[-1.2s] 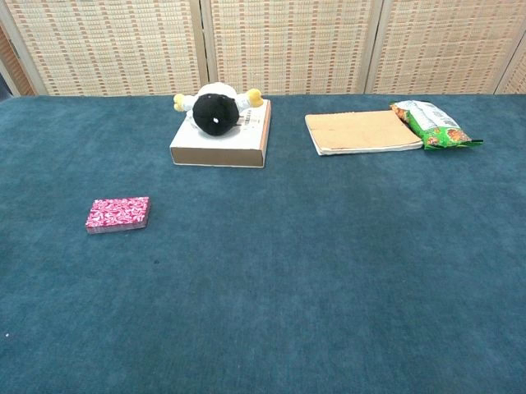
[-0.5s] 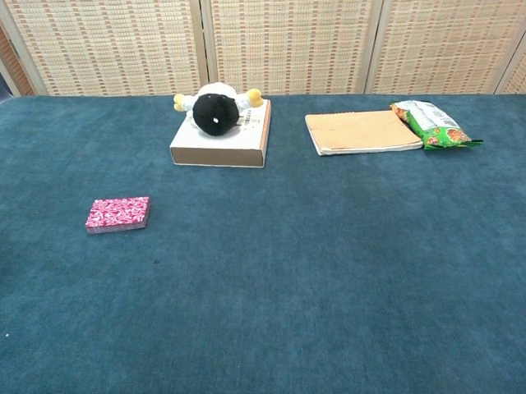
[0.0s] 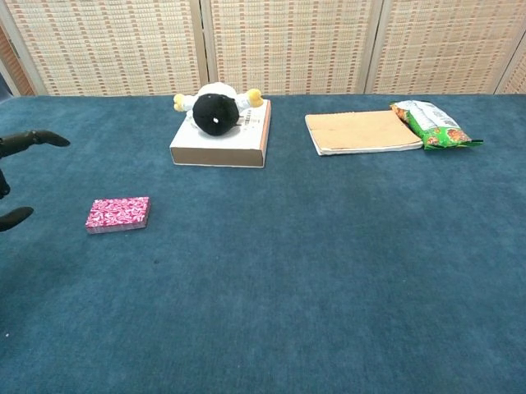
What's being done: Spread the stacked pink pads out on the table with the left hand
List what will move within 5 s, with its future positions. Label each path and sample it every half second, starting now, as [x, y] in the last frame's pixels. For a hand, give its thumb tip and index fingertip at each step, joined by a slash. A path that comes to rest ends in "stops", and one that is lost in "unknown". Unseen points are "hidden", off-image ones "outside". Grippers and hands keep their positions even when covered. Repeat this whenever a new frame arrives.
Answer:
pink patterned pad: [118, 213] [118, 213] [118, 213] [118, 213] [118, 213] [118, 212] [118, 210] [120, 209] [60, 192] [21, 204] [16, 215]
left robot hand: [32, 210]/[69, 144] [79, 228]/[103, 191] [106, 231]/[118, 196] [117, 233]/[121, 193] [125, 233]/[125, 194] [124, 231]/[124, 194] [120, 230]/[121, 196] [118, 229]/[120, 196] [58, 210]/[64, 178] [19, 221]/[28, 190] [12, 231]/[21, 184]

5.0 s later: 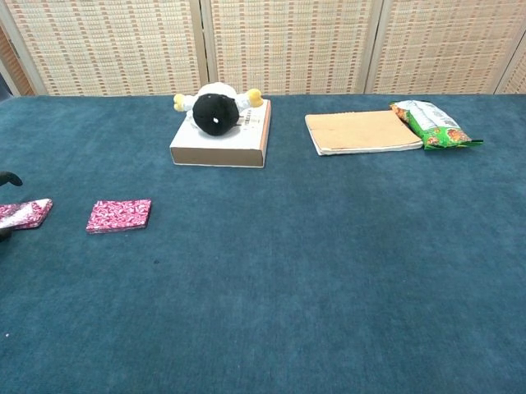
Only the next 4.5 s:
pink patterned pad: [119, 215] [119, 215] [119, 215] [119, 215] [119, 215] [118, 213] [95, 210] [32, 232] [10, 254] [11, 260]
left robot hand: [12, 231]/[21, 184] [45, 231]/[58, 176] [94, 233]/[104, 183] [109, 234]/[117, 193] [115, 233]/[122, 200] [113, 231]/[119, 201] [90, 230]/[97, 197] [24, 253]/[36, 216] [0, 276]/[13, 231] [0, 283]/[14, 229]

